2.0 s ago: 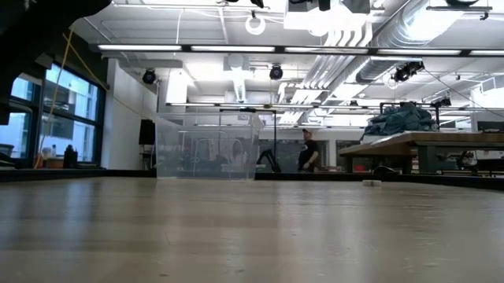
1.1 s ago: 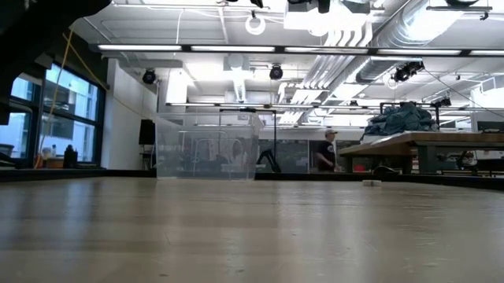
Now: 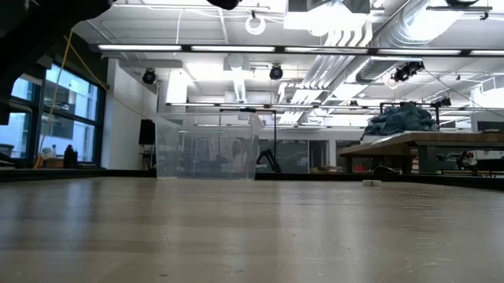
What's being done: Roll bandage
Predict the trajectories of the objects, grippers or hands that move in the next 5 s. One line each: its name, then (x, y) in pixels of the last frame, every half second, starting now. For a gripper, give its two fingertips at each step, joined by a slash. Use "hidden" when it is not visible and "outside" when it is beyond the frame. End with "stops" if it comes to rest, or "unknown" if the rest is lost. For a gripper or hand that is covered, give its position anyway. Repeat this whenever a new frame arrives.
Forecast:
clear plastic bag: hidden hidden hidden hidden hidden hidden (327, 2) (317, 10) (307, 16) (297, 7) hidden

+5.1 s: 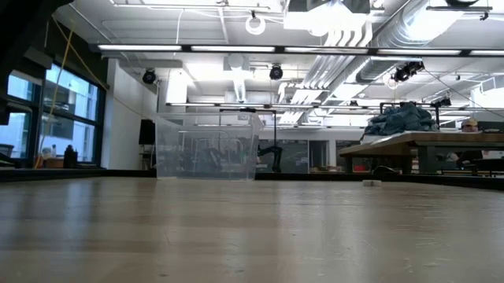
orange rolled bandage: hidden hidden hidden hidden (379, 20) (360, 33) (336, 48) (313, 63) (308, 62) (305, 61) (309, 66)
clear plastic bag: hidden hidden hidden (315, 8) (348, 39) (338, 61) (315, 79) (293, 97) (287, 98) (287, 100) (304, 97)
robot's left gripper: outside outside outside outside (276, 48)/(280, 25) (294, 78)/(298, 54) (289, 47)/(293, 29) (290, 24)/(285, 24) (304, 29)/(295, 40) (298, 62)/(293, 68) (281, 52)/(280, 52)
robot's right gripper: outside outside outside outside (365, 26)/(365, 26) (384, 59)/(384, 59) (351, 83)/(351, 83) (305, 85)/(305, 85) (301, 77)/(301, 77) (298, 73)/(298, 73) (314, 99)/(314, 99)

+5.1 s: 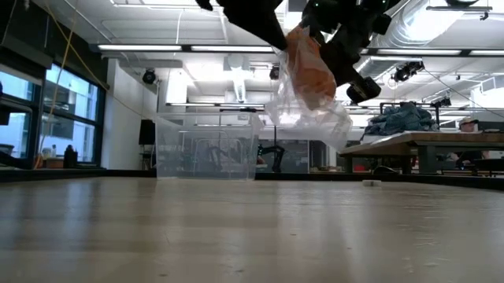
orange rolled bandage: (310, 67) (307, 73) (310, 77) (314, 61) (317, 70) (306, 85) (307, 76) (316, 65) (313, 52) (303, 43) (283, 38)
clear plastic bag: (308, 96) (302, 96) (304, 105) (318, 88) (320, 84) (304, 78) (291, 57) (305, 50) (304, 36) (293, 32) (270, 35)
robot's left gripper: (284, 42)/(283, 42) (283, 28)/(283, 28) (286, 64)/(286, 64) (292, 60)/(292, 60) (309, 46)/(309, 46) (305, 50)/(305, 50) (317, 32)/(317, 32) (323, 22)/(323, 22) (322, 1)/(322, 1) (315, 15)/(315, 15) (318, 4)/(318, 4)
robot's right gripper: (315, 101)/(315, 101) (318, 98)/(318, 98) (316, 90)/(316, 90) (319, 58)/(319, 58) (317, 48)/(318, 50) (320, 33)/(327, 47) (321, 38)/(321, 39) (315, 41)/(315, 41) (312, 36)/(312, 36) (309, 25)/(309, 25) (303, 22)/(303, 22)

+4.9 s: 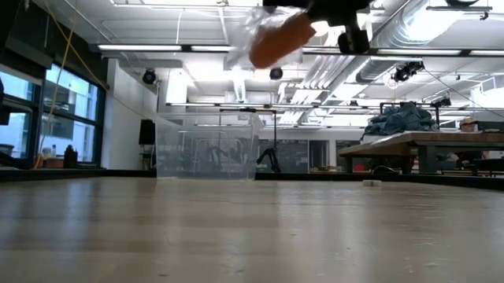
orange rolled bandage: (281, 41) (291, 26) (300, 12) (306, 3) hidden hidden hidden hidden hidden hidden hidden
clear plastic bag: (268, 38) (281, 24) (294, 11) (302, 3) hidden hidden hidden hidden hidden hidden hidden
robot's left gripper: (317, 8)/(317, 8) (317, 7)/(317, 7) (312, 2)/(312, 2) outside outside outside outside outside outside outside outside
robot's right gripper: (303, 22)/(303, 22) (313, 4)/(313, 4) (361, 23)/(361, 23) (344, 42)/(344, 42) (316, 15)/(316, 17) outside outside outside outside outside outside

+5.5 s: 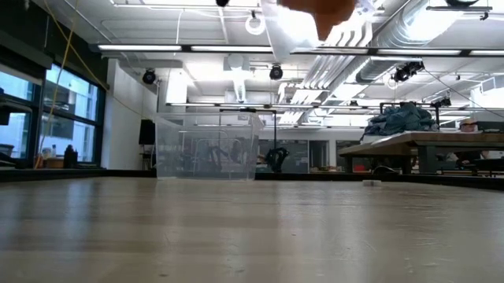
orange rolled bandage: (319, 5) (314, 8) (316, 9) (280, 49) (252, 79) (217, 103) (202, 146) (207, 164) (206, 164) (216, 163) (231, 163)
clear plastic bag: (311, 16) (311, 16) (312, 17) (284, 43) (256, 68) (221, 97) (204, 139) (206, 156) (205, 156) (213, 154) (226, 152)
clear plastic bin: (207, 146) (207, 146) (207, 146) (207, 146) (207, 146) (207, 146) (207, 146) (207, 146) (207, 145) (219, 137) (234, 127)
robot's left gripper: outside (267, 4)/outside outside (235, 11)/(235, 11) (223, 49)/(223, 49) (202, 68)/(202, 68) (205, 106)/(206, 106) (198, 117)/(206, 116) (198, 139)/(198, 139) (229, 136)/(229, 136) (275, 117)/(275, 117)
robot's right gripper: outside outside outside outside outside/(328, 9) outside/(333, 16) (328, 2)/(332, 19) (321, 2)/(327, 18) outside/(323, 15) outside outside

